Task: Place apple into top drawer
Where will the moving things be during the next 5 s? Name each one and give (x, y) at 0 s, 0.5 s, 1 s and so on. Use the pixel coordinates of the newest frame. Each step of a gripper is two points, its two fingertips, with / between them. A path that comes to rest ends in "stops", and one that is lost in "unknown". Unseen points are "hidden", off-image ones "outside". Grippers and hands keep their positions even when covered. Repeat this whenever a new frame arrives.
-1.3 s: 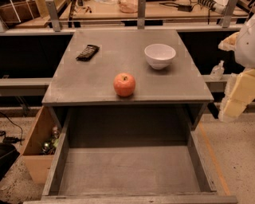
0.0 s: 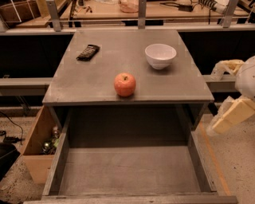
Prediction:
red apple: (125, 84) (125, 84) (125, 84) (125, 84) (125, 84) (125, 84) (125, 84) (125, 84) (121, 86) (118, 88) (117, 89)
robot gripper: (218, 66)/(209, 132) (208, 53)/(188, 111) (196, 42)/(167, 96) (190, 42)/(163, 94) (171, 45)/(149, 92) (158, 49)/(140, 92) (145, 56)/(130, 95) (135, 63)/(123, 99) (125, 72)/(115, 100) (117, 79)/(109, 100) (116, 80)/(109, 101)

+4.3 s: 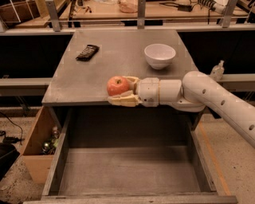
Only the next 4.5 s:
red apple: (118, 88) (117, 89) (118, 90) (119, 98) (121, 116) (117, 125) (114, 134) (111, 141) (110, 143) (110, 143)
robot gripper: (118, 79)/(109, 100) (116, 80)/(109, 101) (117, 82)/(110, 103) (117, 89)/(111, 110) (118, 106)/(112, 129) (116, 116)/(109, 137) (114, 126)/(106, 145) (112, 134)/(104, 152) (111, 136)/(104, 154) (111, 136)/(103, 154)

